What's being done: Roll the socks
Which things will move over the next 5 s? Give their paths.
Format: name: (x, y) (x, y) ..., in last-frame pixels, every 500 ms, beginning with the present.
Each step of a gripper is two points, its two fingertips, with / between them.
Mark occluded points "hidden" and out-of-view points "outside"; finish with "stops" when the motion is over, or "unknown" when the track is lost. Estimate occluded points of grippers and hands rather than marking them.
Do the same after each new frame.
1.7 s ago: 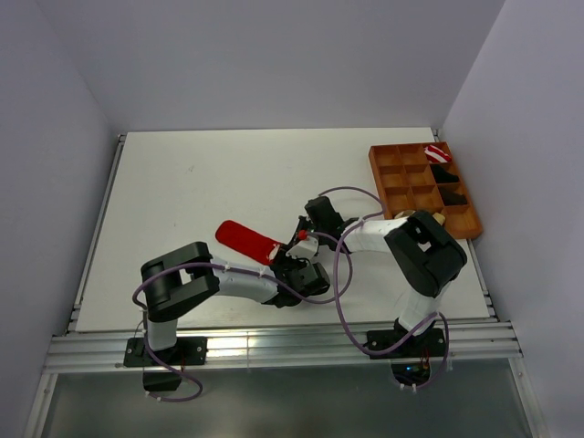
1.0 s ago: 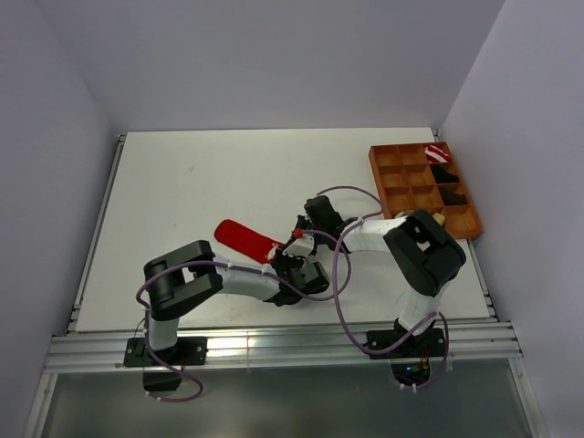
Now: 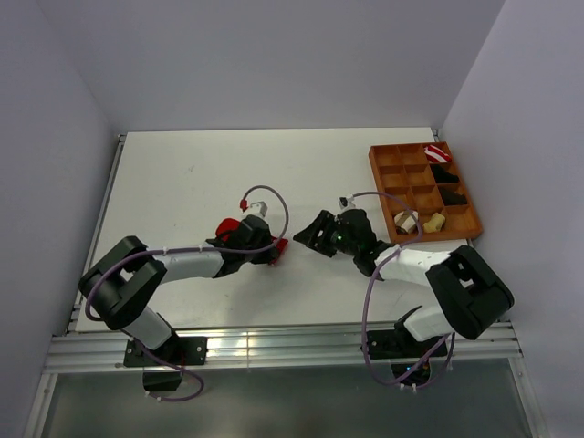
robot's left gripper: (277, 253)/(277, 253) (278, 259)/(278, 259) (277, 261)/(277, 261) (278, 261)/(278, 261) (272, 260)/(276, 257) (269, 255)/(278, 255) (275, 260)/(287, 264) (274, 261)/(278, 262) stops
robot's right gripper: (295, 236)/(306, 242) (285, 247)/(296, 253) (279, 250)/(287, 255) (279, 253)/(282, 254) (280, 252)/(280, 252) (282, 252)/(282, 252) (283, 252)/(283, 252) (281, 253)/(281, 253) (279, 252)/(282, 253) (276, 242)/(288, 248) (276, 247)/(288, 253)

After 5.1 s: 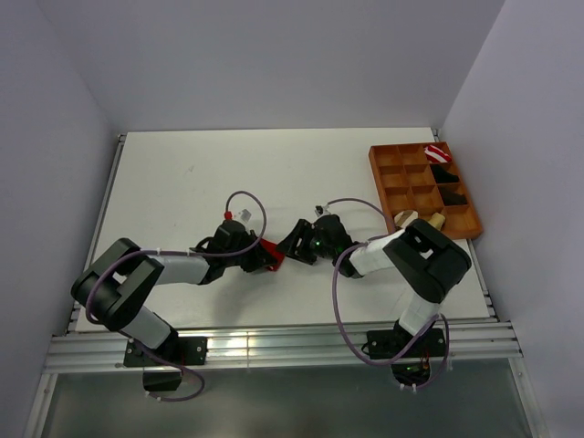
red sock: (256, 249) (256, 251) (256, 252) (255, 251) (253, 250) (251, 251) (248, 254) (248, 258) (252, 262) (252, 264) (254, 256)
robot's left gripper: (276, 262)/(276, 262) (277, 262)/(277, 262) (270, 262)/(278, 258) (266, 260)/(281, 262) (269, 258)/(283, 262) (274, 260)/(278, 261) (274, 264)/(274, 264) (269, 267)/(269, 267) (271, 271)/(271, 271) (269, 271)/(272, 270) (257, 263)/(269, 257)
robot's right gripper: (276, 247)/(287, 253) (279, 250)/(282, 252) (281, 250)/(281, 250) (281, 251)/(281, 251) (280, 252)/(280, 252) (280, 252)/(280, 252) (278, 254)/(280, 255) (273, 245)/(286, 251) (267, 256)/(279, 262) (273, 260)/(273, 260) (276, 258)/(276, 258)

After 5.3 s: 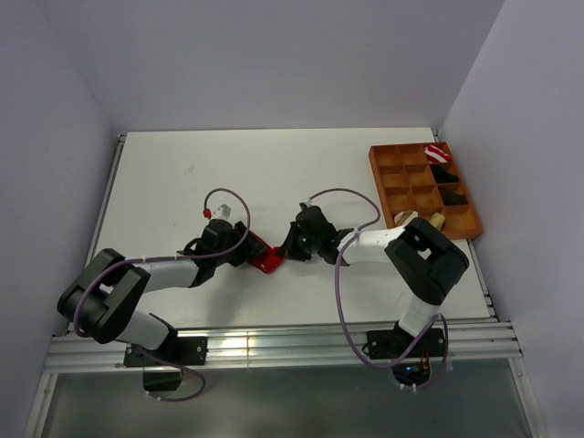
robot's left gripper: (254, 253)/(264, 247) (257, 245)/(268, 240) (256, 246)/(272, 247) (266, 257)/(282, 263) (273, 260)/(273, 260) (273, 258)/(273, 258) (270, 254)/(270, 254) (270, 256)/(270, 256) (273, 257)/(273, 257) (258, 261)/(268, 258) (262, 258)/(277, 260)
robot's right gripper: (279, 254)/(279, 254) (280, 250)/(280, 250) (280, 251)/(280, 251) (278, 251)/(278, 251) (277, 251)/(277, 251) (277, 249)/(286, 252) (278, 247)/(291, 253) (272, 247)/(283, 253) (274, 250)/(276, 251) stops

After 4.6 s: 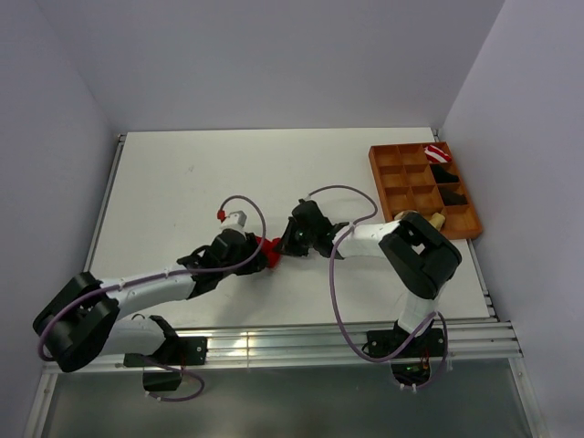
red sock: (258, 250) (254, 250) (251, 251) (249, 251) (246, 251) (246, 251) (248, 252) (250, 253) stops
robot's left gripper: (256, 261)/(267, 259) (260, 259)/(276, 263) (268, 258)/(283, 263) (267, 259)/(280, 263) (270, 260)/(270, 260) (262, 260)/(262, 260) (259, 260)/(259, 260) (262, 260)/(262, 260) (262, 261)/(262, 260) (252, 260)/(267, 258) (260, 260)/(278, 263)
robot's right gripper: (276, 250)/(276, 250) (277, 253)/(277, 253) (275, 254)/(276, 254) (273, 254)/(274, 254) (271, 252)/(272, 253) (267, 240)/(283, 246) (263, 246)/(279, 251) (257, 249)/(269, 255) (264, 253)/(264, 253) (268, 252)/(268, 252) (271, 253)/(272, 253)

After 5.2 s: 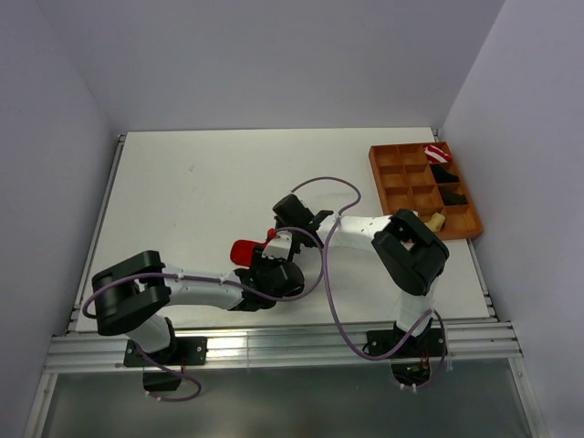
robot's left gripper: (262, 259)/(279, 263) (266, 262)/(271, 263) (262, 265)/(267, 265) (264, 263)/(267, 263) (266, 262)/(269, 260) (269, 262)/(271, 260) (260, 263)/(269, 259) (269, 260)/(286, 261) (266, 259)/(284, 262) (269, 261)/(272, 261) (267, 261)/(267, 261)
robot's right gripper: (271, 253)/(271, 253) (271, 252)/(271, 253) (267, 254)/(278, 257) (269, 244)/(284, 250) (266, 248)/(280, 254) (272, 251)/(273, 251) (274, 251)/(274, 251) (275, 252)/(275, 252) (274, 253)/(274, 253) (273, 253)/(273, 253) (268, 251)/(281, 256)

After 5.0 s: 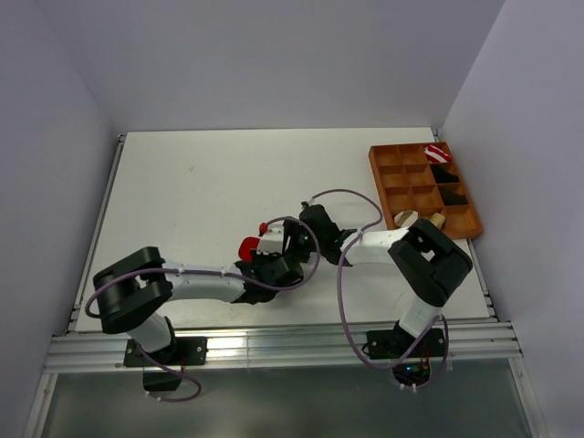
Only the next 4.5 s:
red sock: (257, 251) (262, 248) (268, 245) (274, 244) (282, 240) (289, 241) (284, 245) stops
robot's left gripper: (267, 261)/(267, 261) (267, 257)/(267, 257) (270, 254)/(270, 254) (272, 252)/(272, 252) (284, 249)/(284, 249) (294, 249)/(294, 249) (278, 256)/(288, 257) (279, 247)/(290, 249) (283, 248)/(292, 250) (289, 249)/(289, 249)
robot's right gripper: (268, 250)/(281, 255) (270, 242)/(284, 248) (270, 245)/(283, 251) (275, 239)/(288, 246) (281, 235)/(294, 243) (300, 239)/(301, 240) (287, 242)/(289, 243) stops

